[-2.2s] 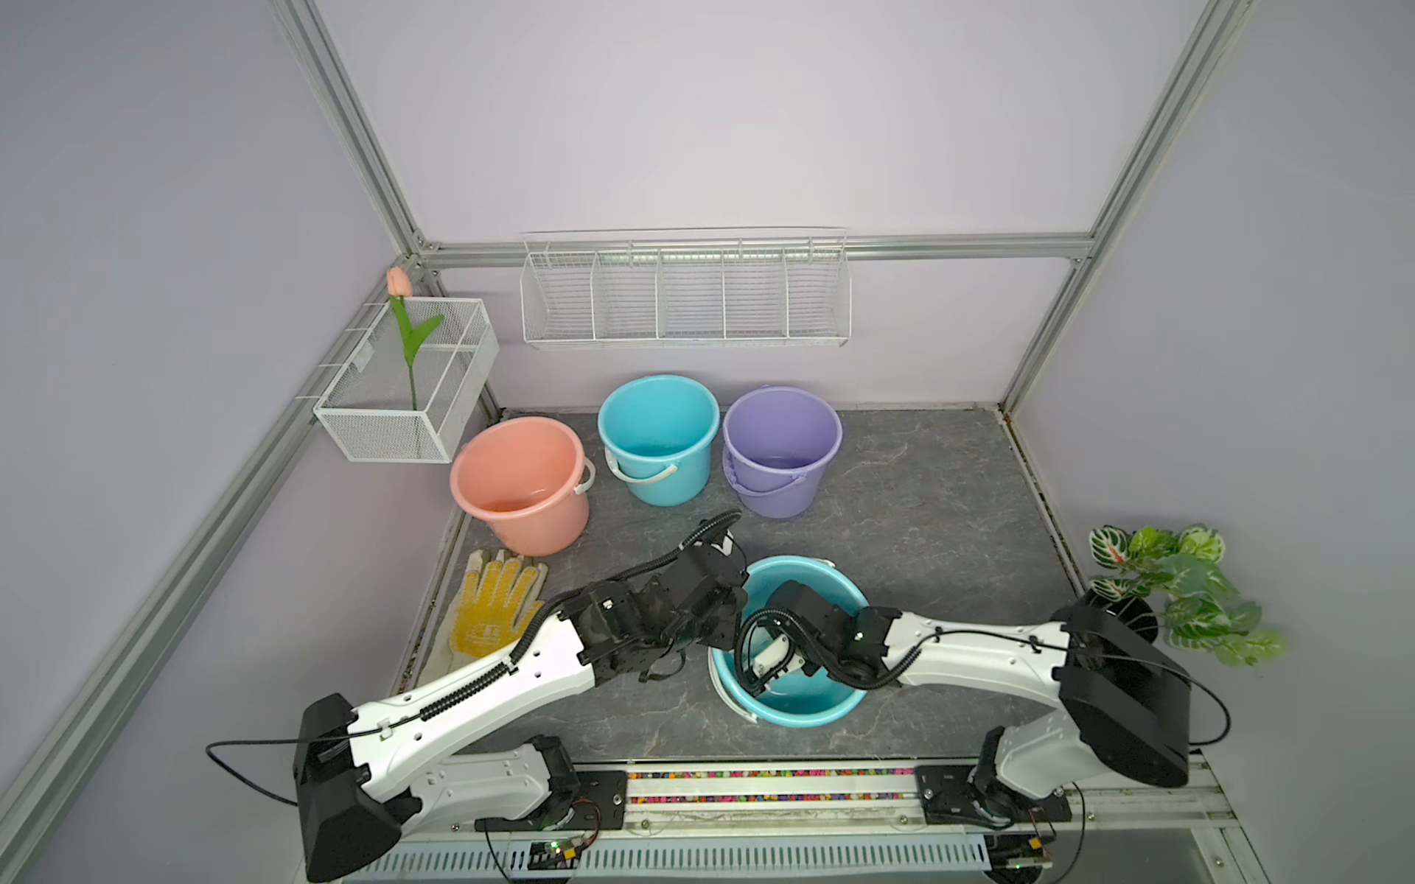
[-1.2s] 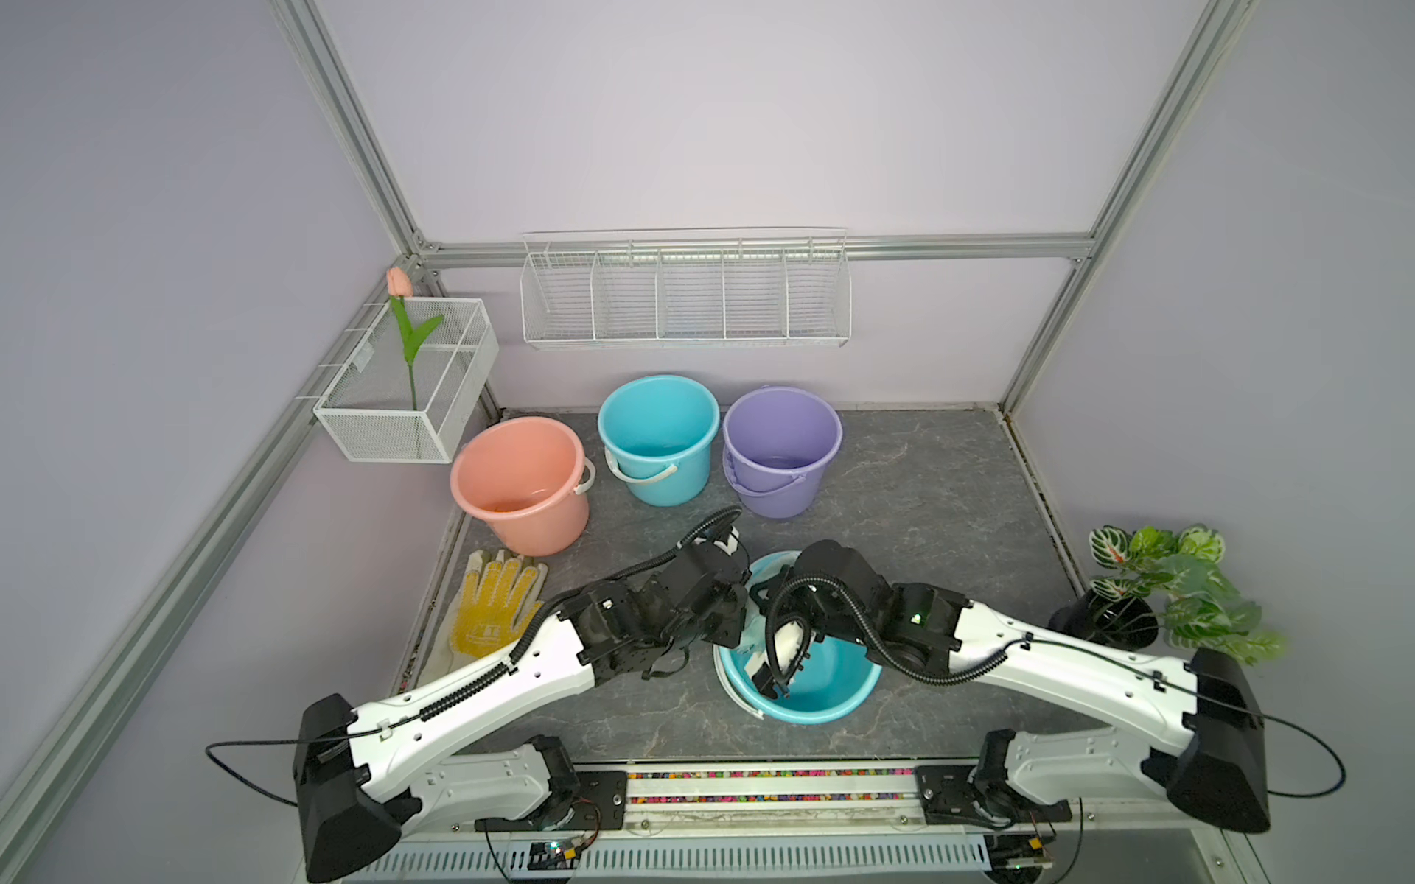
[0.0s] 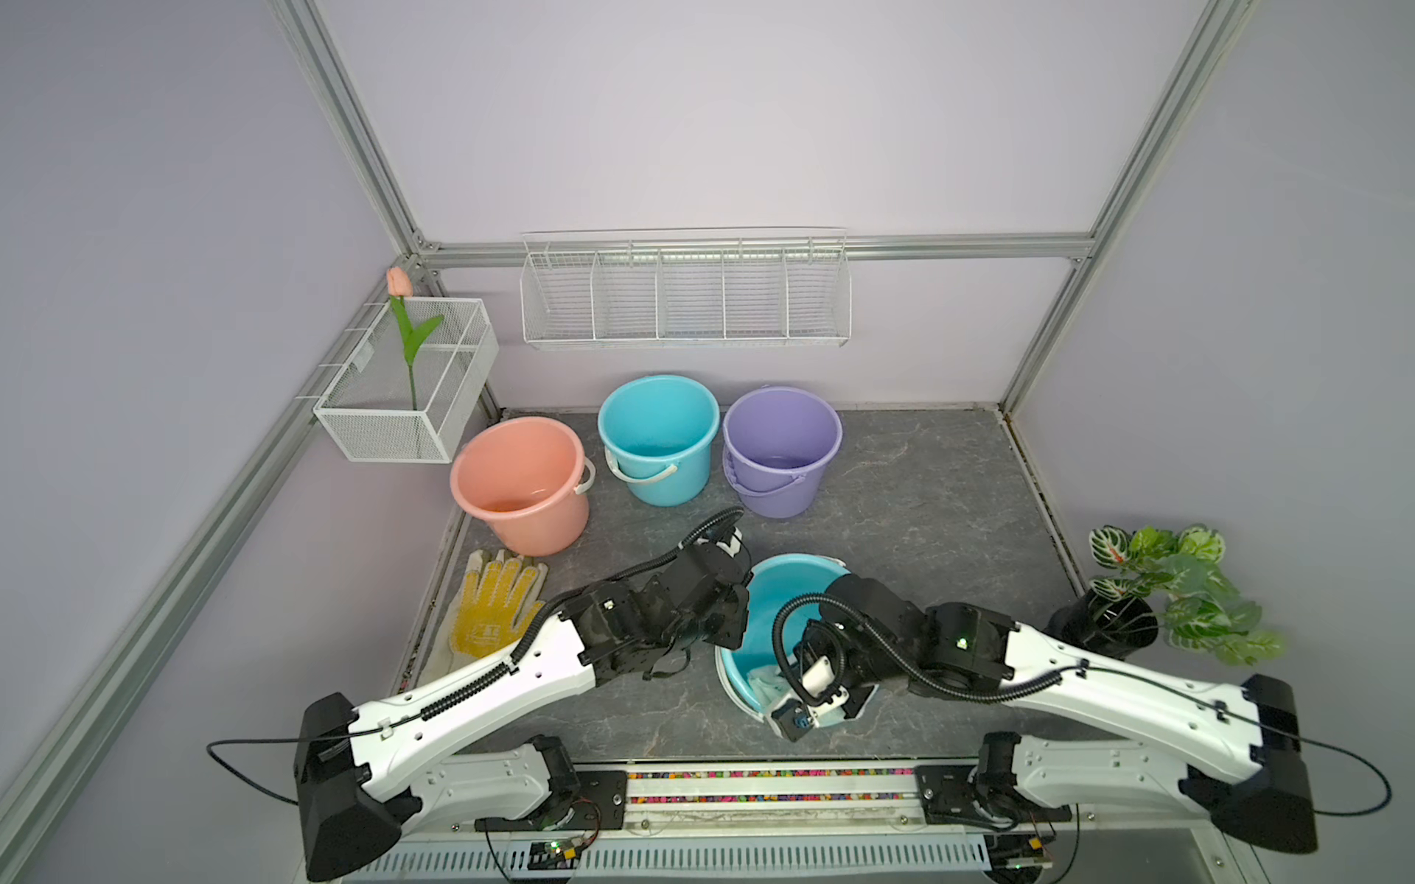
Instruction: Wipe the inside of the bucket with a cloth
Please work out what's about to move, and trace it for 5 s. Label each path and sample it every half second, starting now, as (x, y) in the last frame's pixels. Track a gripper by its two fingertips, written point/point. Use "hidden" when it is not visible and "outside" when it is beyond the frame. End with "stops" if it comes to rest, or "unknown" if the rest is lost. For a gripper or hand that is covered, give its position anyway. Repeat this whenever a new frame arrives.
turquoise bucket: (796, 641) (797, 638) (798, 630) (802, 634) (801, 639) (800, 642) (800, 640) (800, 639) (799, 640) (798, 641) (830, 597)
mint green cloth: (774, 687) (753, 650) (763, 606) (797, 610) (822, 657) (785, 676) (757, 643) (771, 638) (795, 660) (820, 681) (854, 623)
robot's right gripper: (785, 680)/(783, 676) (741, 633)/(740, 630) (756, 586)/(754, 583) (808, 577)/(806, 575) (848, 639)/(846, 636) (789, 678)/(787, 674) (748, 635)/(746, 631) (764, 586)/(761, 584) (823, 584)/(820, 582) (849, 641)/(846, 638) (802, 619)/(803, 614)

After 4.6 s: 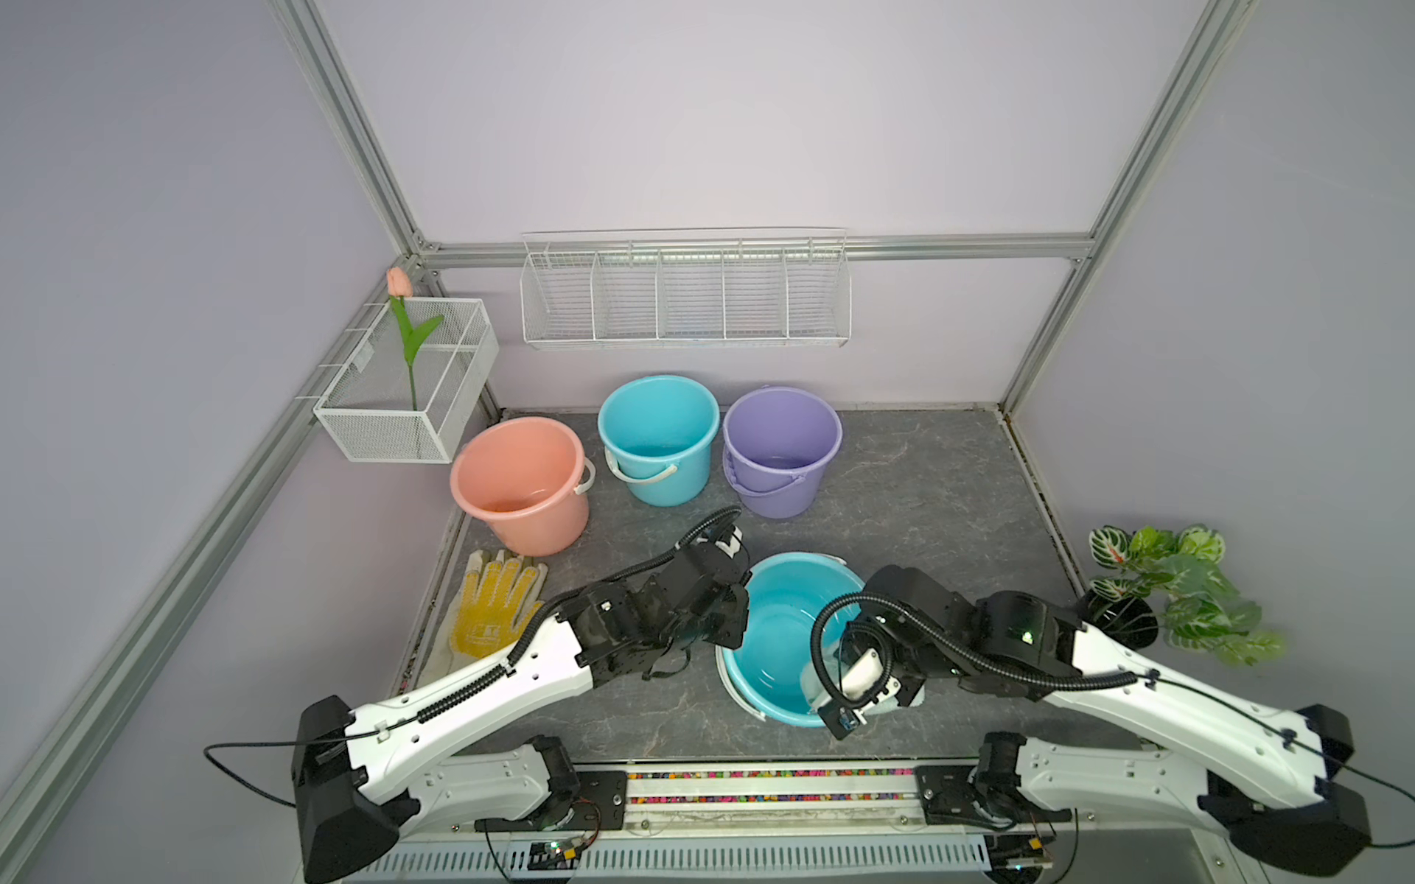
turquoise bucket: (798, 641) (838, 586) (877, 532) (909, 491) (910, 504) (910, 518) (912, 528) stops
mint green cloth: (825, 685) (862, 608) (899, 530) (929, 469) (929, 469) (929, 469) (919, 474) (871, 503) (823, 531) (776, 602) (770, 615)
robot's left gripper: (738, 600)/(744, 601) (731, 587)/(737, 588) (800, 528)/(806, 528) (871, 467)/(876, 466) (873, 483)/(878, 482) (871, 490)/(877, 490) (866, 495)/(874, 495) (850, 496)/(873, 496) (730, 470)/(758, 466) (650, 522)/(682, 516) (638, 543)/(671, 537)
robot's right gripper: (841, 655)/(839, 652) (817, 577)/(819, 573) (919, 466)/(924, 464) (969, 459)/(974, 458) (972, 461)/(978, 460) (972, 458)/(978, 457) (961, 455)/(966, 454) (951, 454)/(956, 453) (859, 487)/(868, 484) (765, 593)/(798, 574) (802, 607)/(853, 592)

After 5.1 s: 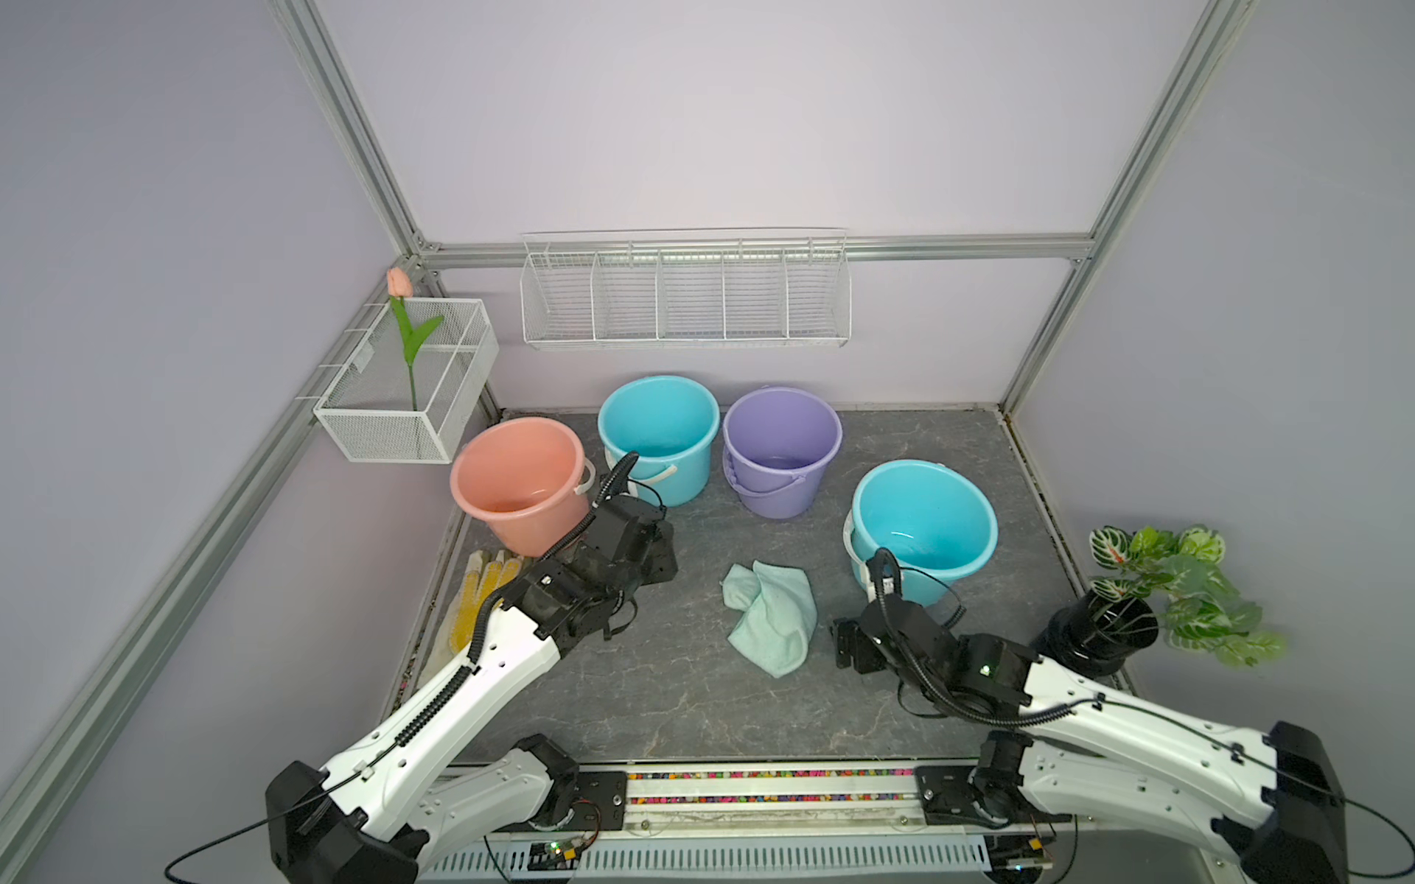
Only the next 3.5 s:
turquoise bucket: (920, 528) (919, 525) (910, 505) (902, 497) (903, 493) (901, 488) (899, 484) (893, 471)
robot's left gripper: (636, 544)/(670, 538) (600, 561)/(648, 550) (532, 568)/(589, 549) (507, 578)/(559, 558) (493, 569)/(543, 544) (510, 548)/(561, 529) (530, 527)/(584, 514) (532, 530)/(586, 517)
robot's right gripper: (828, 622)/(881, 612) (892, 598)/(945, 602) (889, 567)/(937, 570) (888, 549)/(937, 546) (906, 566)/(955, 560) (937, 542)/(986, 543) (927, 536)/(972, 535) (916, 523)/(962, 521)

